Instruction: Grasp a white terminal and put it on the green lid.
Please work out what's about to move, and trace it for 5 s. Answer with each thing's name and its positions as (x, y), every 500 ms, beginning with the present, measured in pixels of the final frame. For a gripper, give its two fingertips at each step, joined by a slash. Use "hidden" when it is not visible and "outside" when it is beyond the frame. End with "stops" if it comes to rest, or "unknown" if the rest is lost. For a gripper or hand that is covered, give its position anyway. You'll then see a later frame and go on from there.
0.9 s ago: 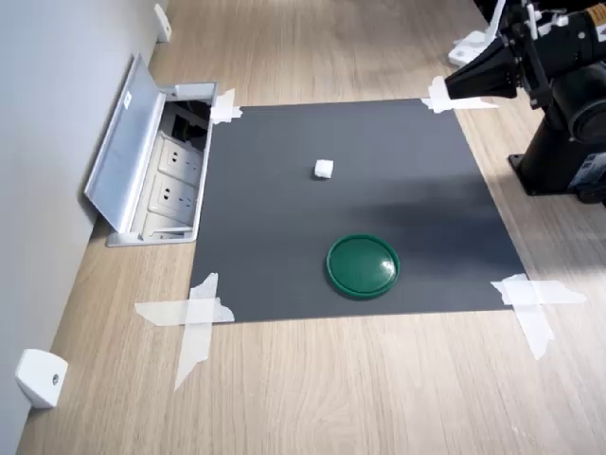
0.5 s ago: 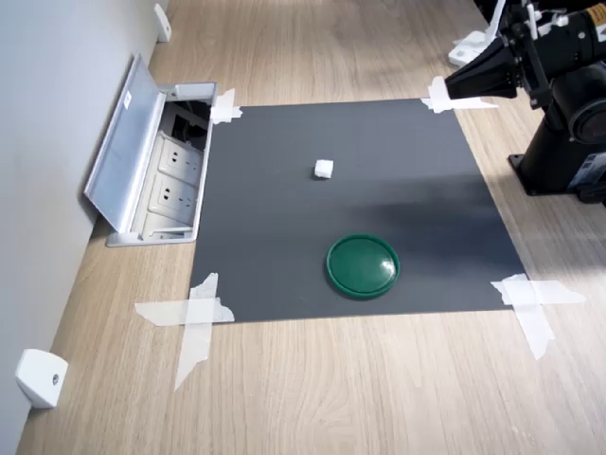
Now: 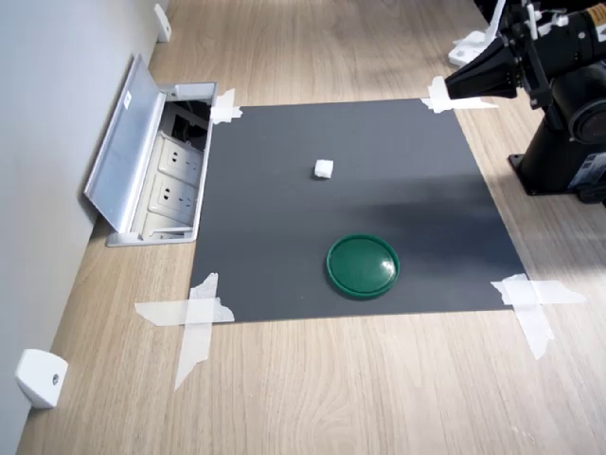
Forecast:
black robot gripper: (446, 84)/(450, 96) (445, 83)/(449, 95) (417, 43)/(422, 55) (395, 35)/(402, 44) (373, 60)/(390, 73) (345, 75)/(374, 97) (328, 109)/(364, 125) (311, 142)/(353, 154) (303, 160)/(347, 169) (301, 168)/(343, 175) (303, 166)/(340, 173)

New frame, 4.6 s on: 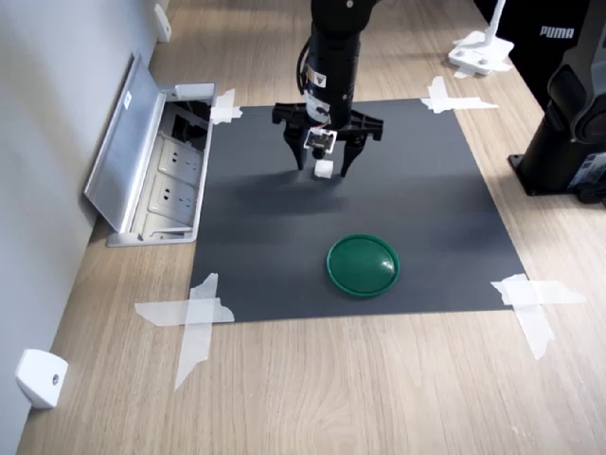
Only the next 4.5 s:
white terminal block: (324, 169) (323, 164) (323, 159) (347, 185) (365, 238) (365, 258) stops
black robot gripper: (300, 170)/(343, 176) (304, 165)/(339, 172) (308, 159)/(336, 168) (333, 186)/(359, 195) (353, 239)/(377, 245) (349, 252)/(381, 260) (346, 163)/(380, 176) (363, 12)/(374, 25) (419, 31)/(425, 44) (453, 69)/(456, 82)

